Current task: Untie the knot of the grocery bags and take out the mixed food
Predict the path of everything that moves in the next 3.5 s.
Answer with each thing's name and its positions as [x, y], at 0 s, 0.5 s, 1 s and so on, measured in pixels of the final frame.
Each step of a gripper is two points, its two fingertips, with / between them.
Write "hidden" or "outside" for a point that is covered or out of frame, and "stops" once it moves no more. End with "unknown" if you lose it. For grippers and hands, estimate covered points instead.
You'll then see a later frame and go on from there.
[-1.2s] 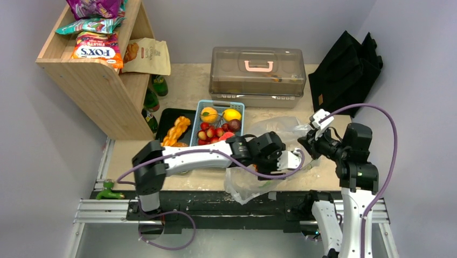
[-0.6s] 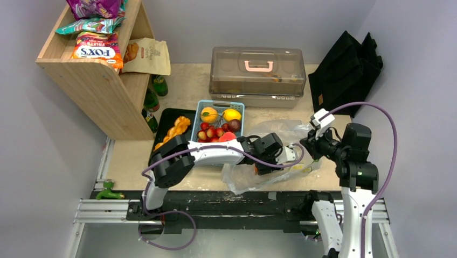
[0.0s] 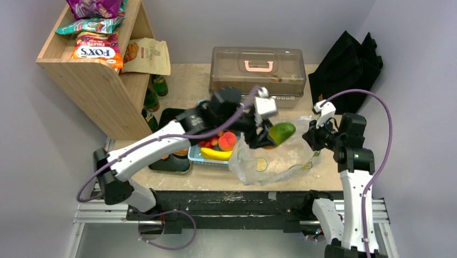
translucent plastic grocery bag: [275, 153] [280, 144] [288, 138] [306, 132] [324, 129] [330, 134] stops
green and orange mango: [279, 135] [235, 124] [221, 121] stops
robot's left gripper: [272, 128]/[275, 141] [218, 110]/[226, 116] [211, 118]/[224, 128] [211, 110]/[224, 122] [208, 109]/[222, 121] [206, 106]/[220, 118] [201, 104]/[216, 115] [181, 101]/[197, 111]
robot's right gripper: [303, 135]/[303, 135] [313, 132]/[313, 132] [317, 130]/[317, 130] [346, 126]/[346, 126] [368, 124]/[368, 124] [358, 120]/[380, 128] [353, 104]/[379, 112] [316, 87]/[338, 88]

